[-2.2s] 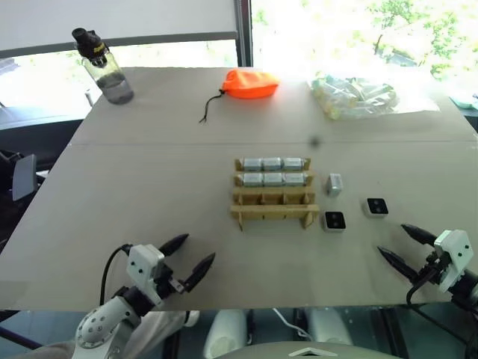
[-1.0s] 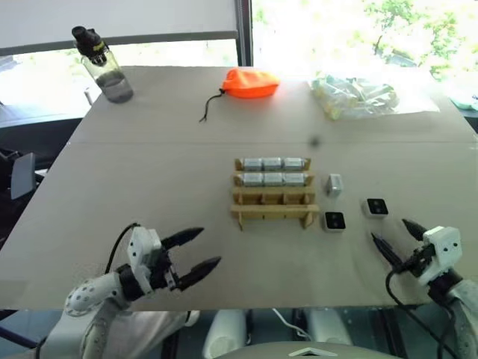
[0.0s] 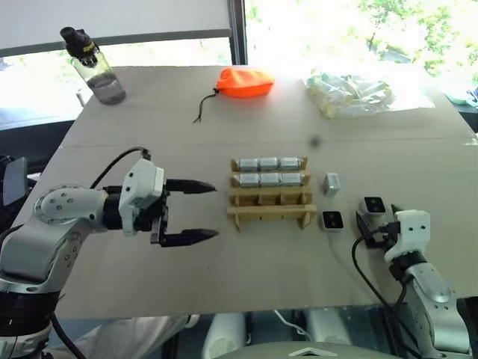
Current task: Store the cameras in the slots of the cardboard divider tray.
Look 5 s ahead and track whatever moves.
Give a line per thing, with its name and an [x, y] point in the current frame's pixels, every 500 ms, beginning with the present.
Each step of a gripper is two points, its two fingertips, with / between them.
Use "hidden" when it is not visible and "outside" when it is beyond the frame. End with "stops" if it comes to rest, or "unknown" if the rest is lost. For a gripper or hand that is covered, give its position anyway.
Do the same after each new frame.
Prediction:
small silver camera with black face: [376, 208] [370, 205] [340, 198] [290, 191] [270, 193] [268, 191] [267, 190] [261, 187] [253, 188] stops
left gripper: [217, 189]/[220, 233] [220, 169]/[228, 209] [231, 156]/[242, 190] [248, 157]/[259, 187] [256, 169]/[263, 197] [260, 174]/[263, 194] [264, 178]/[263, 190] [258, 176]/[258, 189] [250, 177]/[249, 190] stops
right gripper: [356, 210]/[391, 203] [355, 209]/[383, 202] [335, 207]/[348, 192] [294, 203]/[289, 180] [277, 203]/[267, 182] [275, 201]/[265, 181] [273, 199]/[262, 179] [303, 221]/[306, 182] [349, 258]/[369, 223] [369, 276]/[384, 236] [379, 273]/[393, 231]

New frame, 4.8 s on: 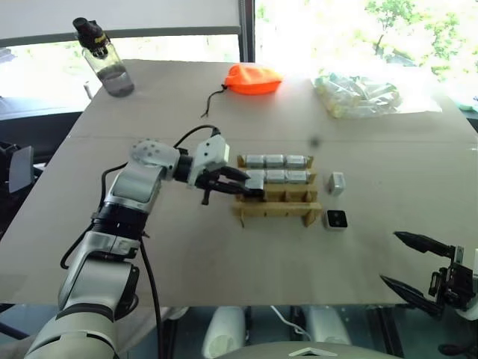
small silver camera with black face: [335, 221] [335, 221] [335, 221] [335, 221] [335, 221] [340, 218] [332, 206] [306, 203] [280, 200] [284, 196] [276, 178]
left gripper: [251, 177]/[249, 191] [252, 183]/[252, 196] [253, 172]/[255, 204] [221, 177]/[220, 214] [222, 182]/[217, 223] [227, 174]/[224, 218] [245, 173]/[242, 210] [262, 181]/[260, 206] [279, 188]/[277, 201] [282, 183]/[282, 197] [273, 167]/[275, 179]
right gripper: [379, 274]/[393, 233] [379, 271]/[394, 230] [366, 266]/[385, 231] [324, 224]/[358, 215] [318, 224]/[352, 216] [328, 220]/[354, 215] [325, 210]/[343, 201] [306, 209]/[312, 193] [287, 208]/[281, 186] [297, 207]/[297, 176] [342, 240]/[365, 202]

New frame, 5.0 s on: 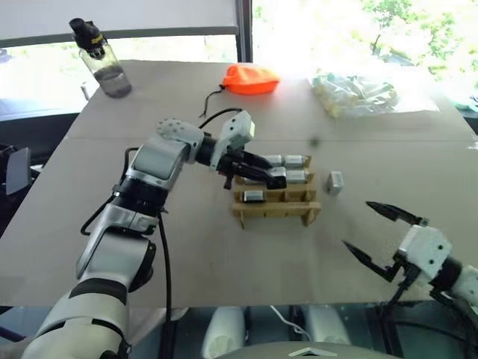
small silver camera with black face: [276, 178] [273, 184] [275, 186] [280, 194] [278, 198] stops
small silver camera with black face: [335, 184] [335, 184] [335, 184] [335, 184] [335, 184] [335, 184] [335, 184] [337, 184] [336, 183] [330, 179] [319, 202]
left gripper: [273, 167]/[275, 179] [272, 173]/[272, 186] [274, 175]/[273, 188] [279, 179]/[279, 197] [279, 174]/[280, 202] [248, 149]/[254, 182] [232, 146]/[240, 178] [229, 143]/[239, 176] [230, 148]/[239, 181] [229, 157]/[236, 190] [224, 166]/[232, 202]
right gripper: [342, 240]/[365, 202] [355, 281]/[377, 244] [370, 277]/[391, 239] [369, 270]/[393, 234] [368, 259]/[394, 225] [346, 202]/[379, 185] [325, 181]/[358, 176] [327, 182]/[349, 179] [329, 184]/[345, 177] [327, 185]/[335, 168] [318, 208]/[316, 191]

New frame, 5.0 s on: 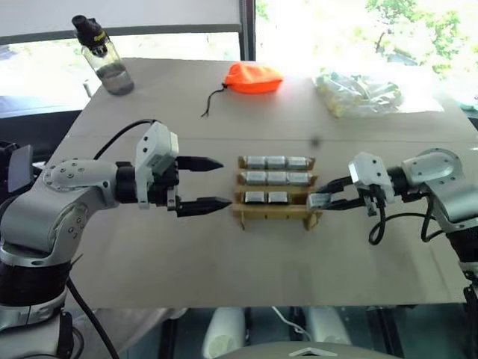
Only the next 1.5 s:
small silver camera with black face: [319, 202] [305, 194] [301, 196] [301, 198]
right gripper: [318, 208]/[316, 191] [305, 200]/[302, 184] [302, 204]/[298, 182] [300, 210]/[296, 180]

